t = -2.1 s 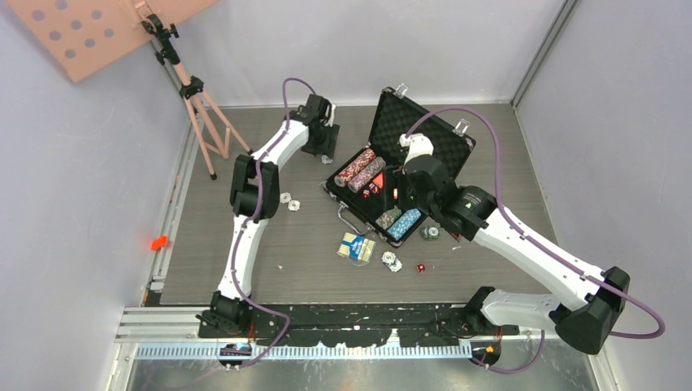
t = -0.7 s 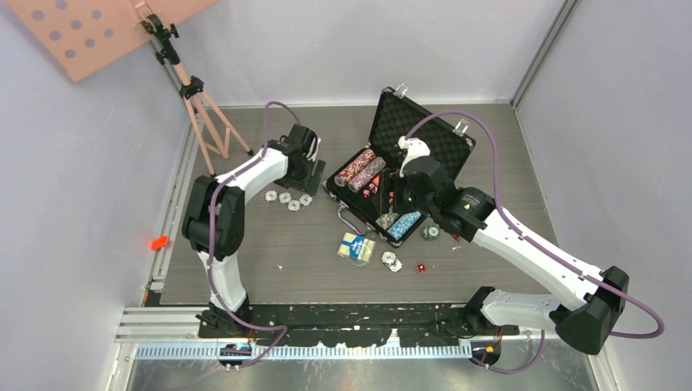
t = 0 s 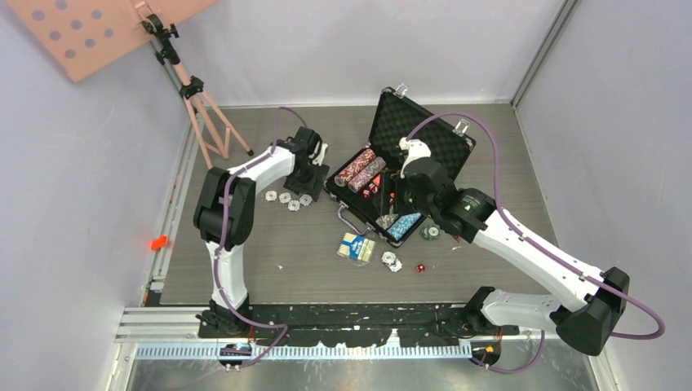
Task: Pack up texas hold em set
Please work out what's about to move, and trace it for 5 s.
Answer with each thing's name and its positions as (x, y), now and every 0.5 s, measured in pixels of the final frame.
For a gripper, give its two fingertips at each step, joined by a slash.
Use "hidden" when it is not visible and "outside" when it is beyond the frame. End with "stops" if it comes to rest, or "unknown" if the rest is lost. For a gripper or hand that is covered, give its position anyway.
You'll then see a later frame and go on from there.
robot's left gripper: (299, 193)/(316, 199) (302, 197)/(313, 200) (302, 194)/(313, 198) (304, 195)/(315, 198) (299, 204)/(321, 210) (293, 205)/(322, 211) (289, 215)/(316, 220) stops
robot's right gripper: (375, 201)/(397, 197) (375, 201)/(397, 197) (375, 202)/(398, 199) (376, 210)/(398, 207) (377, 219)/(400, 216) (371, 195)/(387, 195) (369, 185)/(379, 188) (364, 187)/(374, 190) stops

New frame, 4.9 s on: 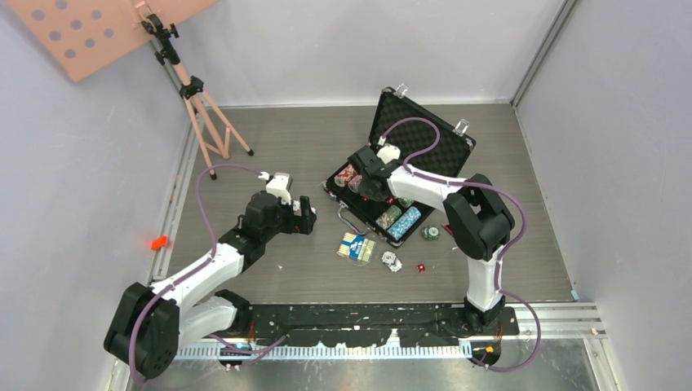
robot's right gripper: (365, 192)/(371, 194) (362, 195)/(370, 197) (365, 196)/(370, 197) (363, 193)/(372, 196) (363, 194)/(371, 196) (366, 194)/(372, 195) (374, 186)/(380, 188) (380, 190)/(385, 192) (379, 189)/(384, 191) (379, 191)/(384, 193) (380, 192)/(387, 195)

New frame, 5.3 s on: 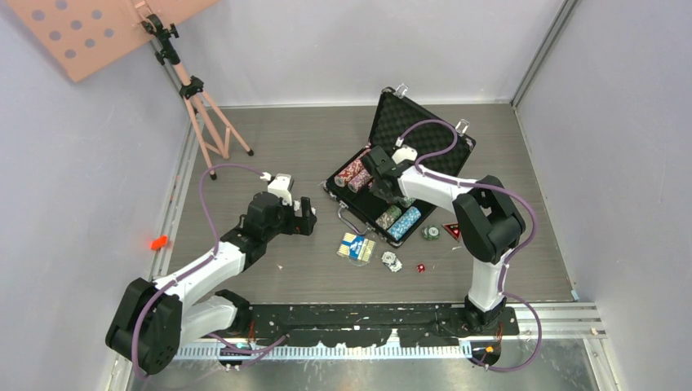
robot's right gripper: (380, 191)/(389, 195) (384, 190)/(387, 191) (383, 191)/(383, 192) (382, 190)/(382, 190) (387, 196)/(388, 196) (386, 196)/(387, 196) (384, 197)/(384, 197) (384, 196)/(385, 197) (386, 186)/(389, 187) (414, 219)/(427, 226) (423, 259)/(437, 270)

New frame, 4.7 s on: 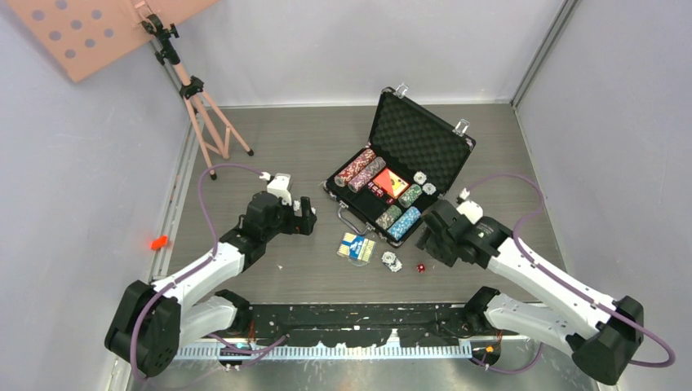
red die: (421, 268) (421, 268) (421, 268) (421, 268) (421, 266) hidden hidden (386, 197) stops
robot's right gripper: (419, 245)/(435, 255) (421, 265)/(433, 276) (416, 264)/(426, 272) (420, 263)/(426, 269) (420, 256)/(425, 261) (409, 209)/(414, 213) (388, 193)/(393, 196) (388, 190)/(393, 193) stops

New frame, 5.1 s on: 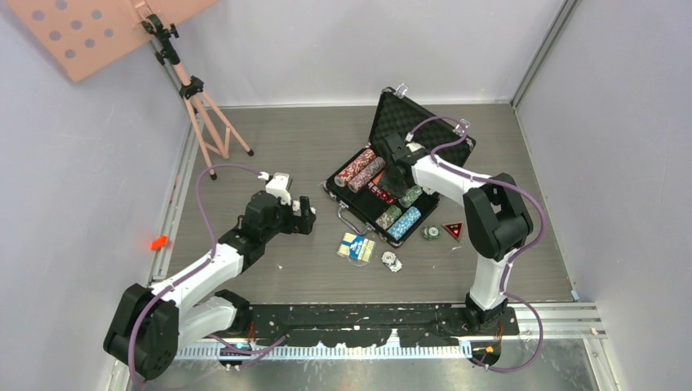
robot's right gripper: (383, 190)/(392, 194) (386, 190)/(387, 191) (385, 191)/(385, 191) (386, 191)/(387, 191) (396, 167)/(415, 173) (412, 171)/(434, 181) (415, 173)/(432, 183) (415, 170)/(430, 178) (417, 170)/(428, 176) (421, 167)/(433, 173) (424, 181)/(435, 187)

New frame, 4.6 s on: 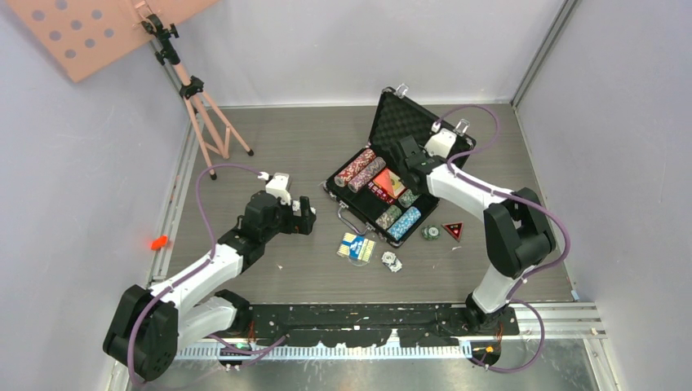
robot's right gripper: (423, 170)/(434, 176) (425, 183)/(436, 189) (426, 182)/(441, 190) (427, 181)/(444, 190) (425, 180)/(440, 189) (424, 179)/(439, 190) (422, 183)/(438, 195) (424, 182)/(438, 192) (425, 183)/(436, 190) (427, 181)/(438, 188) (409, 180)/(422, 187)

